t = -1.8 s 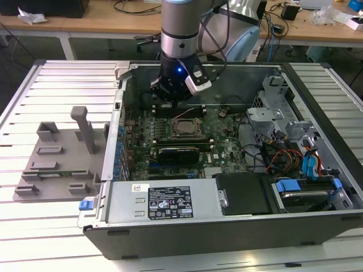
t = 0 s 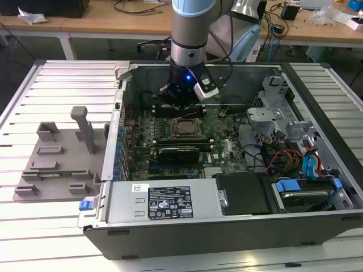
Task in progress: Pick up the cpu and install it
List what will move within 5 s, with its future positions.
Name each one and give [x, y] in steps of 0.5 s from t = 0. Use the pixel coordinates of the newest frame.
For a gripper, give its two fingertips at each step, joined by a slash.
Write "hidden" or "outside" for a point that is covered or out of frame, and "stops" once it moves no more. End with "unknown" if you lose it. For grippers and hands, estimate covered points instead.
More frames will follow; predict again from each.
gripper: [181, 115]/[180, 115] [183, 116]/[183, 116] [187, 117]/[187, 117] [188, 117]/[188, 117] [188, 118]/[188, 118] [188, 118]/[188, 118] [188, 118]/[188, 118] [188, 117]/[188, 117] [189, 118]/[189, 118] [190, 123]/[189, 123] [190, 127]/[190, 127]

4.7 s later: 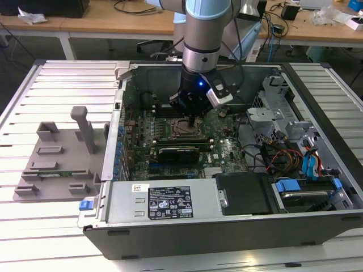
gripper: [190, 125]/[190, 125] [190, 125]/[190, 125] [191, 121]/[191, 121] [191, 119]/[191, 119] [191, 118]/[191, 118] [192, 116]/[192, 116] [192, 114]/[192, 114] [192, 114]/[192, 114] [192, 114]/[192, 114] [193, 117]/[192, 117] [193, 121]/[193, 121]

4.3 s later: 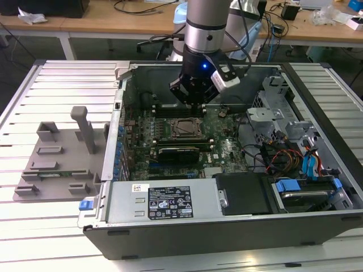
gripper: [192, 115]/[192, 115] [193, 119]/[193, 119] [194, 125]/[194, 125] [193, 126]/[193, 126] [191, 129]/[191, 129] [188, 131]/[188, 131] [184, 135]/[184, 135] [178, 138]/[178, 138] [175, 139]/[175, 139] [172, 139]/[172, 139] [171, 138]/[170, 138]

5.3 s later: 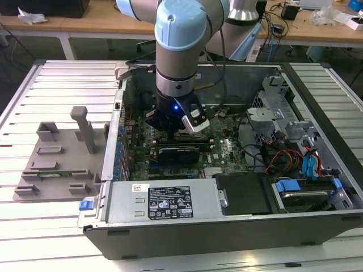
gripper: [171, 137]/[170, 137] [170, 137]/[170, 137] [171, 134]/[170, 134] [176, 134]/[176, 134] [181, 134]/[181, 134] [187, 131]/[186, 131] [187, 126]/[187, 126] [188, 122]/[187, 122] [188, 120]/[188, 120] [188, 117]/[188, 117] [189, 115]/[188, 115]

